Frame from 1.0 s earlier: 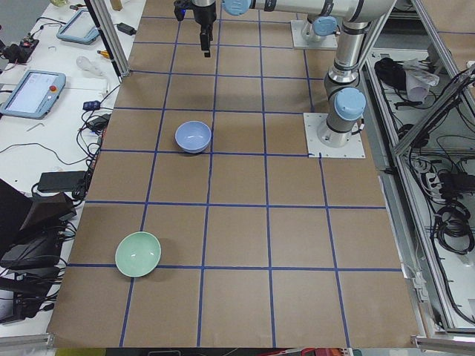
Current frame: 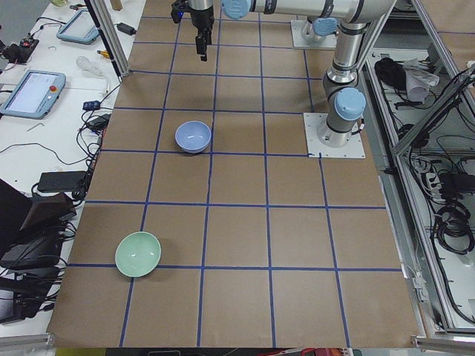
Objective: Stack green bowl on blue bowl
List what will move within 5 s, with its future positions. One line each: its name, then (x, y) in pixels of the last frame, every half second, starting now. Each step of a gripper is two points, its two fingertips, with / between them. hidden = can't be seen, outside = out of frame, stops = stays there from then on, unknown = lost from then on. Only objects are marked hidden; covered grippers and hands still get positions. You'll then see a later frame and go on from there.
green bowl: (138, 254) (138, 254) (138, 254) (138, 254) (138, 254) (138, 255) (140, 255) (141, 256) (141, 253) (140, 244) (138, 234)
robot gripper: (204, 61)/(209, 45) (197, 101)/(209, 81) (179, 147)/(199, 127) (166, 189)/(191, 174) (156, 229)/(184, 220) (150, 256)/(177, 251) (153, 257)/(172, 253) (156, 258)/(166, 255) (158, 255)/(162, 254) (157, 245)/(162, 244) (157, 236)/(161, 235)

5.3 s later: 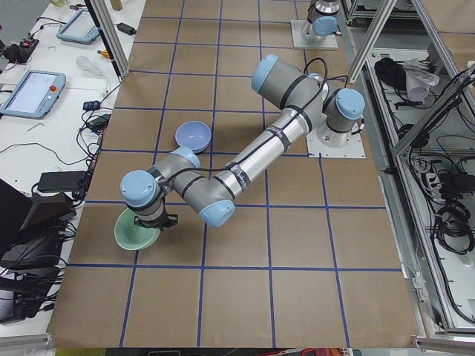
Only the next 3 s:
green bowl: (137, 228) (159, 185) (179, 146) (184, 141) (190, 137) (192, 135) (193, 134)
robot gripper: (157, 229)/(161, 228) (177, 184)/(181, 183) (196, 143)/(199, 140) (199, 137)/(203, 134) (201, 132)/(206, 128) (202, 118)/(211, 110) (202, 99)/(215, 85)

